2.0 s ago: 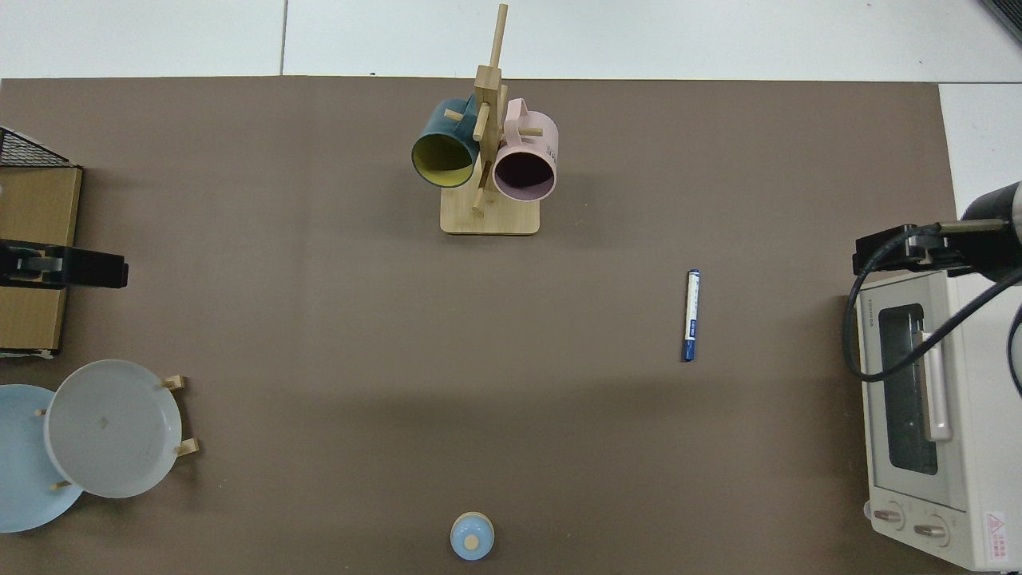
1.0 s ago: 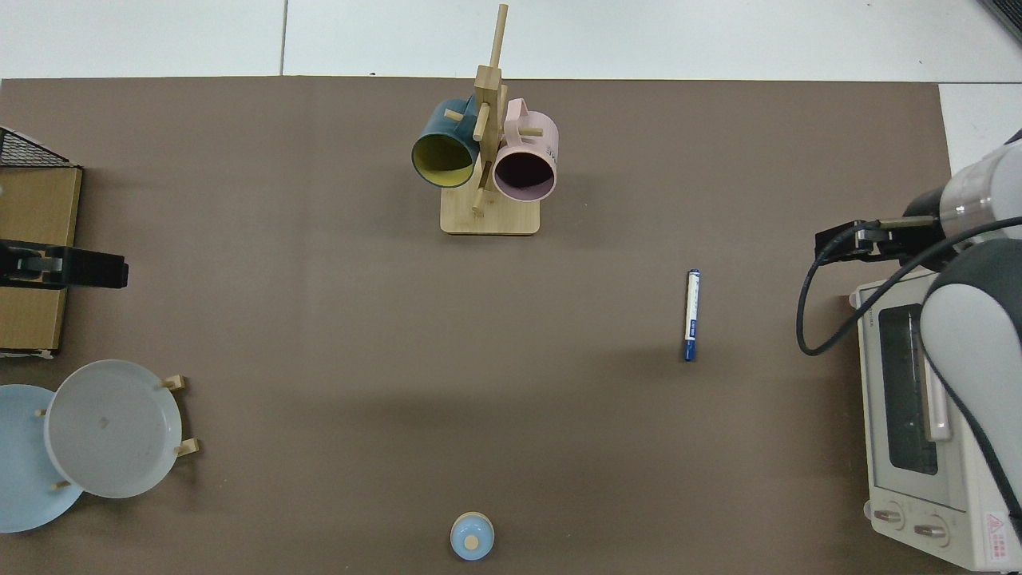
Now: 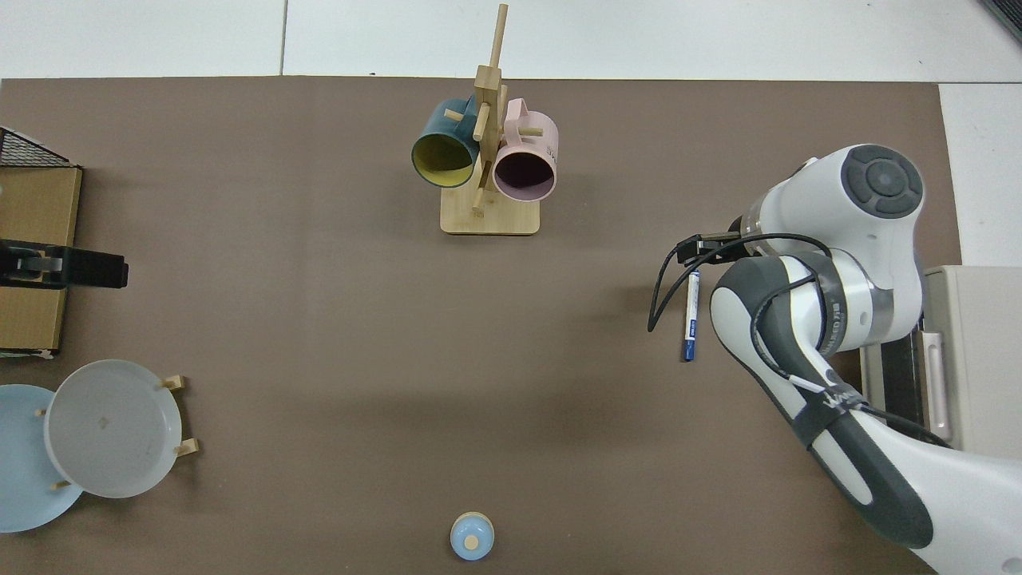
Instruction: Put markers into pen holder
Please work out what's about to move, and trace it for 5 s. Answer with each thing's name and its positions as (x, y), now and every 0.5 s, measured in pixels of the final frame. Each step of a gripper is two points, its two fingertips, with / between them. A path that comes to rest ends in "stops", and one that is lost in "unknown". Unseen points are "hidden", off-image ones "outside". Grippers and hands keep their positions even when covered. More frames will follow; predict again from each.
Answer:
white marker with blue cap: (691, 315) (691, 315) (691, 315) (691, 315) hidden (711, 303) (748, 314) (831, 338) (728, 355) (653, 359) (588, 345)
robot's left gripper: (117, 275)/(19, 271) (117, 275)/(19, 271) (117, 275)/(19, 271) (117, 275)/(19, 271) (117, 275)/(19, 271) (117, 275)/(19, 271) (117, 275)/(19, 271) (117, 275)/(19, 271) (143, 284)/(46, 276) (207, 325)/(129, 283) (322, 341)/(256, 280)
robot's right gripper: (747, 259)/(688, 260) (716, 271)/(664, 272) (713, 280)/(670, 280) (694, 285)/(684, 285) (691, 276)/(681, 276) (701, 257)/(690, 257) (747, 265)/(734, 266) (829, 281)/(813, 282) (746, 302)/(731, 297) (683, 310)/(670, 302) (636, 307)/(624, 296)

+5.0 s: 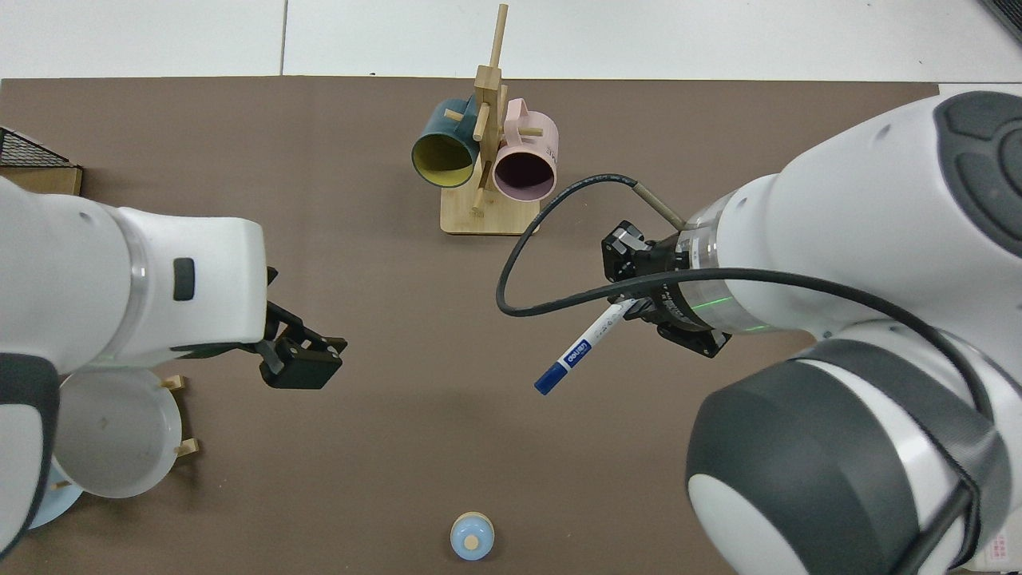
white marker with blue cap: (586, 345) (540, 332) (516, 337) (517, 335) (521, 334) (522, 335) (515, 333) (466, 330) (360, 316) (215, 291) (78, 271)
robot's left gripper: (327, 343)/(261, 280) (400, 371)/(352, 291) (477, 392)/(435, 313) (506, 400)/(471, 331) (489, 364)/(481, 350) (491, 367)/(484, 353) (478, 365)/(471, 351) (441, 359)/(435, 345) (319, 345)/(313, 332) (154, 309)/(150, 294) outside
robot's right gripper: (633, 307)/(622, 296) (587, 308)/(578, 295) (565, 316)/(557, 303) (564, 317)/(557, 303) (563, 319)/(556, 306) (576, 333)/(548, 290) (700, 319)/(627, 275) (873, 287)/(780, 281) (914, 283)/(825, 268) (904, 286)/(819, 270) (906, 286)/(821, 271)

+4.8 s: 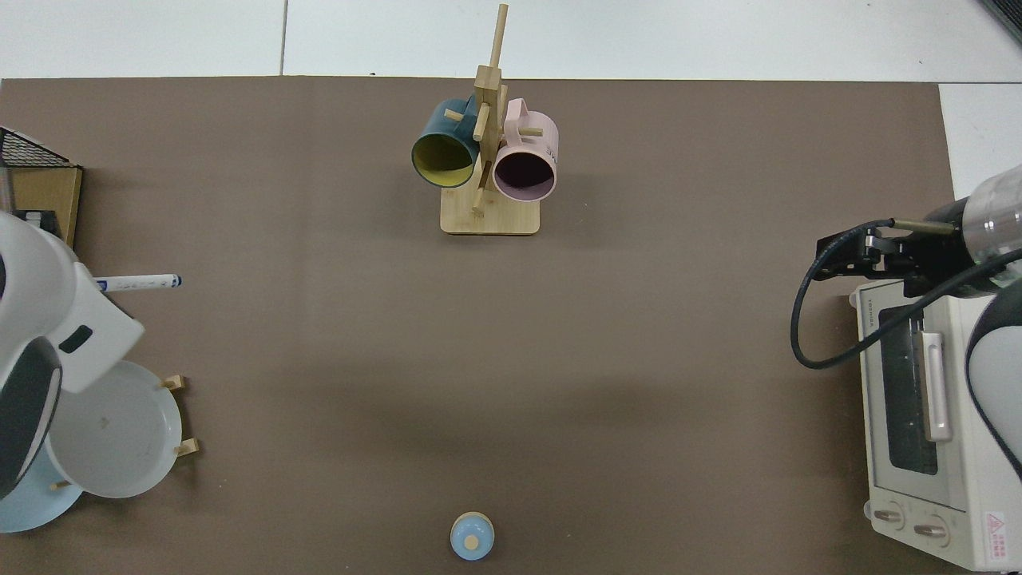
white marker with blue cap: (128, 283) (7, 253) hidden hidden hidden hidden hidden hidden hidden hidden hidden
robot's left gripper: (56, 296)/(55, 280) outside outside outside outside outside outside outside (22, 236)/outside (186, 240)/(110, 199) (267, 249)/(183, 236)

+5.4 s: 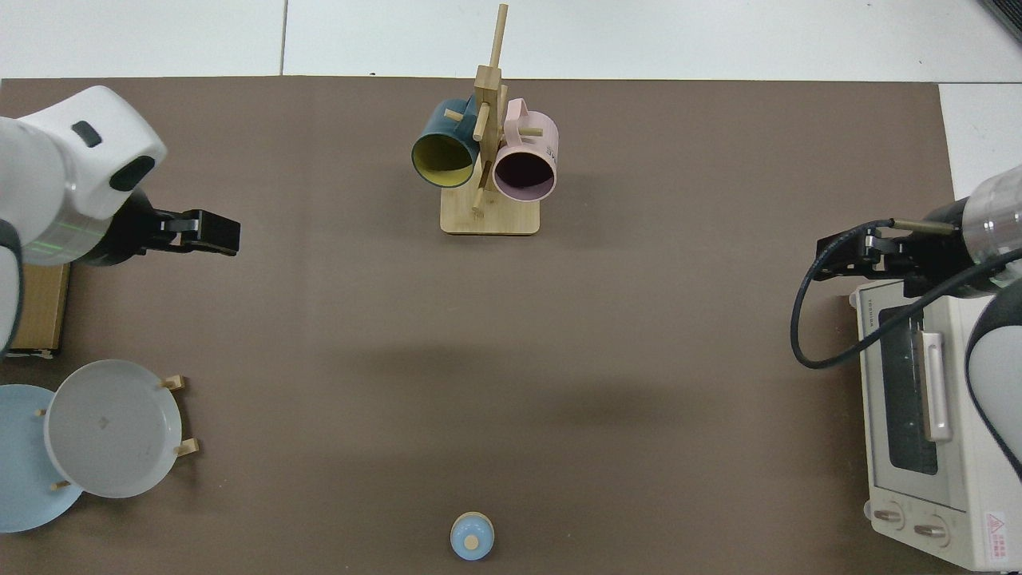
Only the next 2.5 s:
robot's left gripper: (232, 246)/(146, 245) (182, 244)/(93, 250) (137, 241)/(48, 252) (161, 247)/(69, 244) (157, 248)/(66, 248) (149, 264)/(63, 257)

